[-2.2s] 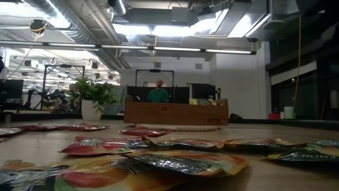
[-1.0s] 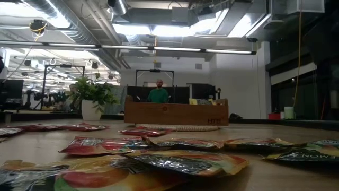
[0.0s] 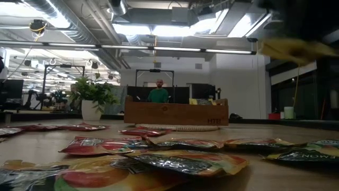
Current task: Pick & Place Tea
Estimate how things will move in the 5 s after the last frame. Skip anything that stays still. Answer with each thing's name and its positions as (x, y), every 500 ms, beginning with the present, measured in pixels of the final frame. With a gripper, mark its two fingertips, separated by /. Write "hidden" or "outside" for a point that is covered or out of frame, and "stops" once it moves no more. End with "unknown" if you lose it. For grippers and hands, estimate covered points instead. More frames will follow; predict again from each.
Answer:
yellow lemon tea packet: (297, 51) (256, 30) (216, 10) (199, 2) (196, 2) (193, 3) (192, 3) (193, 2) (194, 2) hidden hidden
robot's left gripper: outside outside outside outside (175, 9)/outside (179, 5)/outside (179, 2)/outside outside outside outside outside
robot's right gripper: (280, 56)/(277, 56) (211, 11)/(211, 12) outside/(194, 0) (187, 5)/(188, 5) (187, 5)/(188, 5) (187, 5)/(187, 5) (184, 4)/(185, 4) (182, 2)/(183, 3) outside outside outside

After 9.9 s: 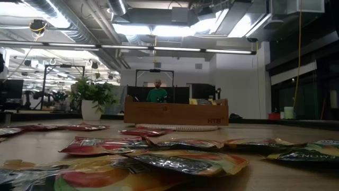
yellow lemon tea packet: hidden hidden hidden hidden (212, 50) (210, 67) (207, 80) (205, 90) (205, 100) (205, 106) (204, 106)
robot's right gripper: outside outside outside (205, 8)/(205, 8) (211, 45)/(211, 45) (207, 63)/(207, 63) (205, 74)/(204, 74) (206, 84)/(206, 84) (206, 87)/(204, 86) (206, 86)/(203, 86) (214, 81)/(213, 84)

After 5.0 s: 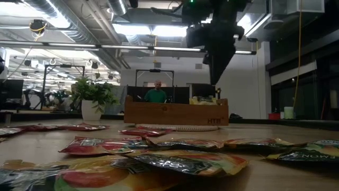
orange peach tea packet: (263, 144) (263, 144) (263, 143) (262, 143) (262, 143) (259, 142) (256, 141) (249, 141) (242, 142) (236, 142) (236, 142)
orange peach tea packet: (185, 144) (185, 144) (185, 144) (185, 144) (185, 144) (184, 144) (182, 144) (177, 143) (172, 142) (168, 142) (168, 142)
robot's right gripper: (214, 81)/(213, 84) (232, 64)/(238, 76) (262, 51)/(273, 70) (305, 107)/(308, 113) (335, 161)/(328, 153) (338, 171)/(338, 170) (326, 124)/(325, 124) (265, 11)/(265, 12) outside outside outside

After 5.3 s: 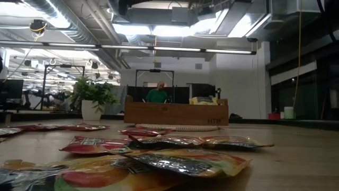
yellow lemon tea packet: hidden hidden hidden hidden (170, 8) (168, 6) (166, 4) (164, 3) (163, 2) hidden hidden
robot's left gripper: outside outside outside outside (162, 6)/(162, 6) outside outside (156, 1)/(156, 1) outside outside outside
robot's right gripper: outside outside outside outside outside outside outside outside/(166, 2) outside outside/(166, 0) outside

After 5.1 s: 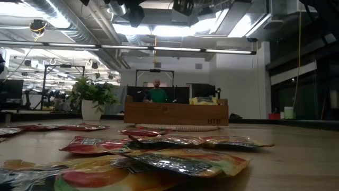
yellow lemon tea packet: hidden hidden hidden hidden hidden hidden hidden hidden hidden (199, 40) (204, 57)
robot's left gripper: outside outside outside outside outside outside outside outside (184, 14)/(184, 14) (191, 37)/(191, 37) (197, 55)/(197, 55)
robot's right gripper: outside outside/(168, 4) outside (177, 2)/(176, 4) outside outside outside outside outside outside outside

